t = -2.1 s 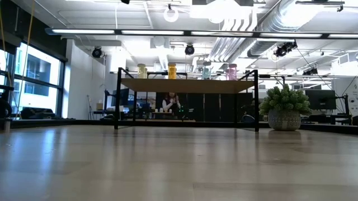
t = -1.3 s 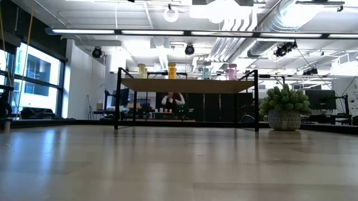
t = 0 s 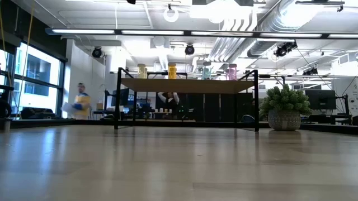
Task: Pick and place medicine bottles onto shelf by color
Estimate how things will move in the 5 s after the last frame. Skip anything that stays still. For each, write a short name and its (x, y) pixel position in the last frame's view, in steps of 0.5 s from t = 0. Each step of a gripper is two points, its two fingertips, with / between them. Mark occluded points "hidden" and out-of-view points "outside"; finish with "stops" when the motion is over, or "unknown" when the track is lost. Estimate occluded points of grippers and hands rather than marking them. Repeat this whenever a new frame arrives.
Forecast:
robot's right gripper: outside outside outside outside (211, 13)/(213, 15) (201, 44)/(202, 47) (200, 60)/(200, 62) (199, 62)/(199, 64) (198, 67)/(199, 70) (198, 71)/(198, 73) (199, 74)/(199, 76)

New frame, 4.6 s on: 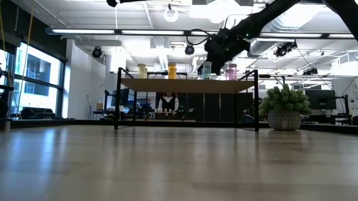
small teal medicine bottle: (200, 67) (200, 67) (200, 67) (200, 67) (200, 67) (200, 60) (193, 38) (183, 9) hidden hidden hidden
robot's left gripper: outside outside outside outside outside (146, 0)/outside (148, 1)/outside (151, 3)/outside (154, 0)/outside outside outside
robot's right gripper: (197, 71)/(197, 73) (199, 74)/(199, 76) (196, 75)/(197, 77) (196, 76)/(197, 78) (198, 77)/(198, 79) (195, 69)/(196, 70) (188, 28)/(188, 31) (179, 0)/(178, 4) outside outside outside

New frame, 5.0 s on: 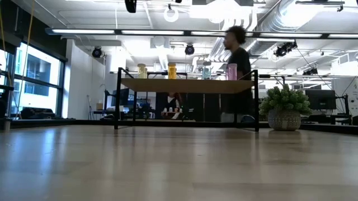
small teal medicine bottle: hidden hidden hidden (157, 4) (161, 10) (161, 11) (161, 12) (161, 12) (160, 14) (159, 16) (166, 18)
robot's left gripper: outside outside outside (158, 9)/(158, 4) (160, 16)/(161, 12) (160, 17)/(161, 13) (160, 17)/(161, 13) (160, 17)/(161, 13) (159, 21)/(160, 17) stops
robot's right gripper: outside outside outside outside outside/(172, 7) outside/(163, 9) (161, 2)/(160, 10) (161, 2)/(160, 9) (161, 3)/(160, 10) (161, 4)/(160, 10) (161, 6)/(161, 11)

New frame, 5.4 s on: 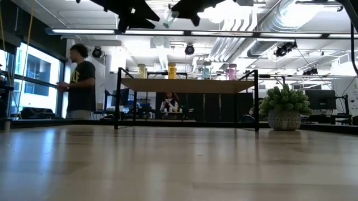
small teal medicine bottle: (171, 20) (191, 44) (202, 64) (201, 72) stops
robot's left gripper: (155, 27)/(159, 21) (153, 27)/(159, 21) (153, 28)/(158, 22) (153, 28)/(158, 22) (152, 28)/(158, 23) (152, 28)/(158, 23) (152, 29)/(157, 23) (152, 29)/(157, 23) (150, 32)/(156, 26) (137, 30)/(141, 23) (106, 24)/(104, 10)
robot's right gripper: (172, 11)/(172, 15) (193, 30)/(195, 32) (200, 61)/(202, 62) (200, 72)/(201, 73) (200, 74)/(202, 75) (200, 75)/(201, 76) (200, 75)/(202, 77) (201, 74)/(203, 76) (202, 58)/(204, 60) (202, 40)/(204, 45) (188, 15)/(189, 25)

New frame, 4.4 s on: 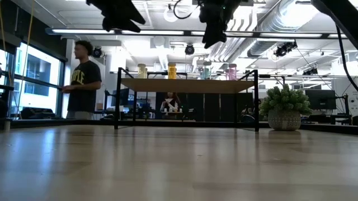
robot's left gripper: (141, 31)/(145, 24) (114, 26)/(113, 13) (70, 21)/(59, 1) outside outside outside outside outside outside outside (4, 47)/outside
robot's right gripper: (202, 43)/(204, 48) (192, 22)/(193, 30) outside/(176, 4) outside outside outside outside outside outside outside outside

